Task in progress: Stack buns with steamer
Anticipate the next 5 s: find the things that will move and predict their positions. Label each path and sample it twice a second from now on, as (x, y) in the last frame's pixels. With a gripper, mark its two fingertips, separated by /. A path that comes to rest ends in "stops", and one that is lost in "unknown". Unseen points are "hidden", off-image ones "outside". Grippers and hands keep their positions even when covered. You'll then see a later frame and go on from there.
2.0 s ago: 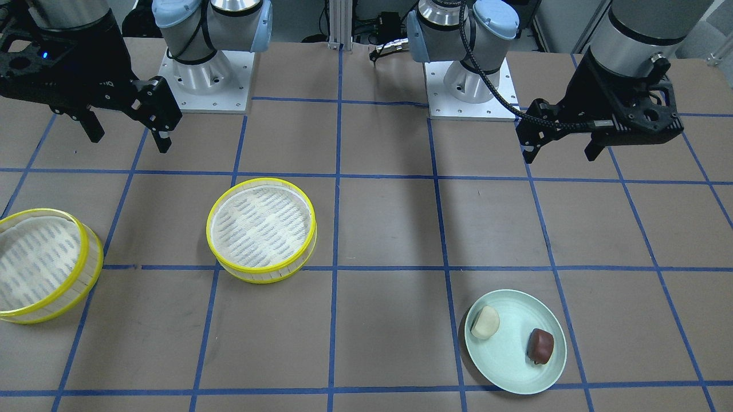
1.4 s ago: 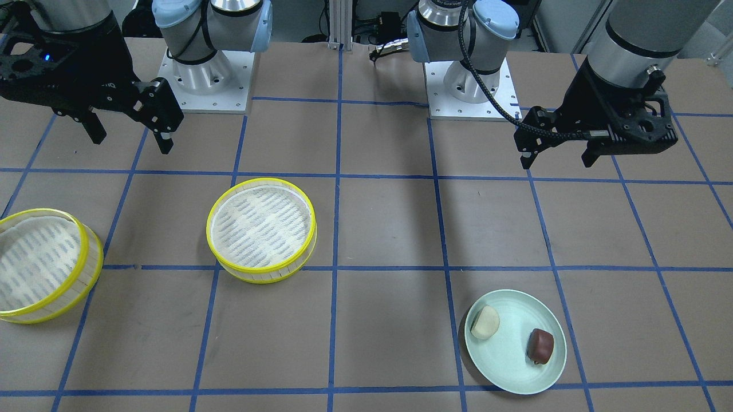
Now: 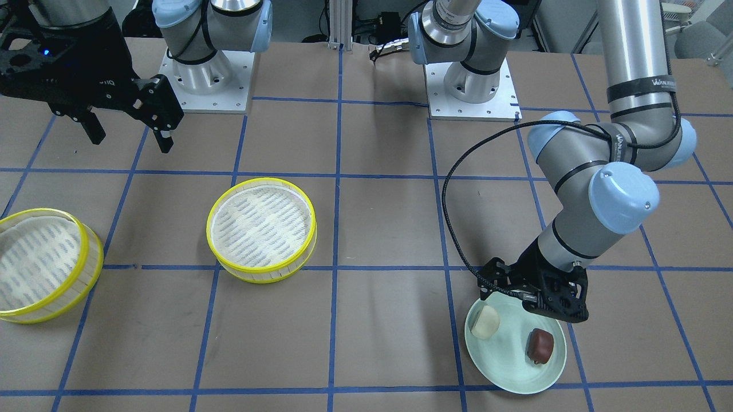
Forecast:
white bun: (486, 323) (486, 323) (486, 323) (485, 324) (483, 325) (498, 332) (409, 291) (317, 248) hidden hidden (292, 223)
yellow-rimmed steamer tray: (41, 265) (41, 265) (41, 265) (41, 265) (41, 265) (41, 265) (40, 264) (43, 259) (77, 238) (121, 221) (180, 210)
robot's left gripper: (529, 306)/(484, 296) (505, 316)/(469, 306) (499, 318)/(471, 310) (497, 322)/(474, 315) (493, 325)/(480, 321) (505, 329)/(501, 329) (438, 297)/(435, 296) (315, 236)/(313, 235) (293, 211)/(291, 211) (297, 209)/(285, 207) (331, 222)/(288, 217)
robot's right gripper: (166, 150)/(104, 142) (156, 148)/(91, 141) (40, 161)/outside outside outside outside outside outside outside (66, 221)/(61, 222) (128, 203)/(123, 202)

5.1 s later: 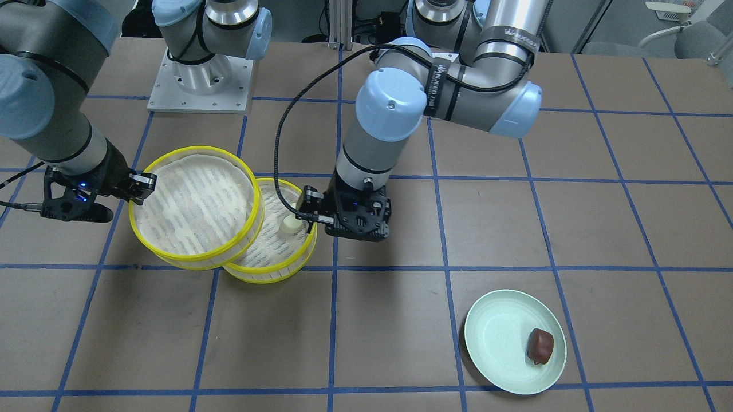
brown bun: (541, 346) (541, 346) (541, 346) (541, 346) (539, 346) (535, 347) (494, 334) (417, 292) (328, 239) (278, 208) (282, 208)
yellow-rimmed steamer tray: (197, 207) (220, 210) (242, 213) (255, 215) stops
robot's left gripper: (358, 237)/(311, 231) (482, 284)/(434, 278) (554, 305)/(506, 298) (559, 335)/(512, 327) (557, 345)/(513, 336) (540, 343)/(523, 340) (512, 332)/(504, 332) (383, 282)/(377, 282) (282, 213)/(277, 213) (285, 204)/(276, 203) (312, 203)/(274, 202)
robot's right gripper: (143, 200)/(139, 200) (192, 203)/(187, 203) (204, 209)/(200, 209) (205, 209)/(201, 209) (205, 209)/(201, 209) (208, 204)/(204, 204) (208, 206)/(173, 203) (185, 164)/(124, 160) (176, 127)/(110, 124) (182, 124)/(118, 121) (205, 126)/(139, 121)

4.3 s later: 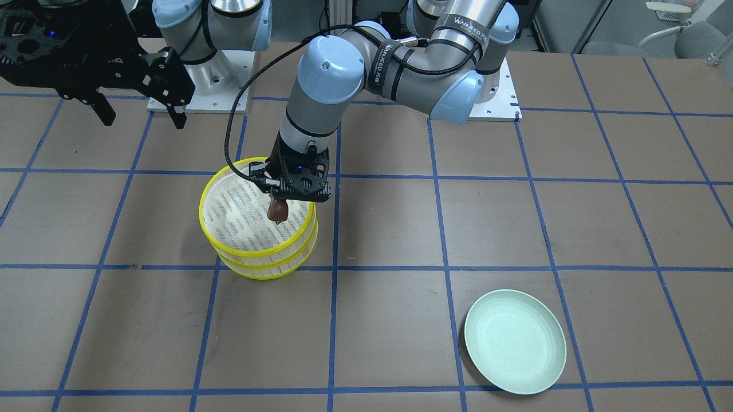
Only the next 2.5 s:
robot's left gripper: (279, 204)/(274, 204) (297, 203)/(274, 202) (351, 218)/(305, 220) (443, 232)/(393, 234) (543, 195)/(487, 195) (563, 173)/(505, 171)
robot's right gripper: (180, 124)/(115, 122) (201, 124)/(136, 120) (208, 127)/(142, 123) (201, 136)/(134, 132) stops

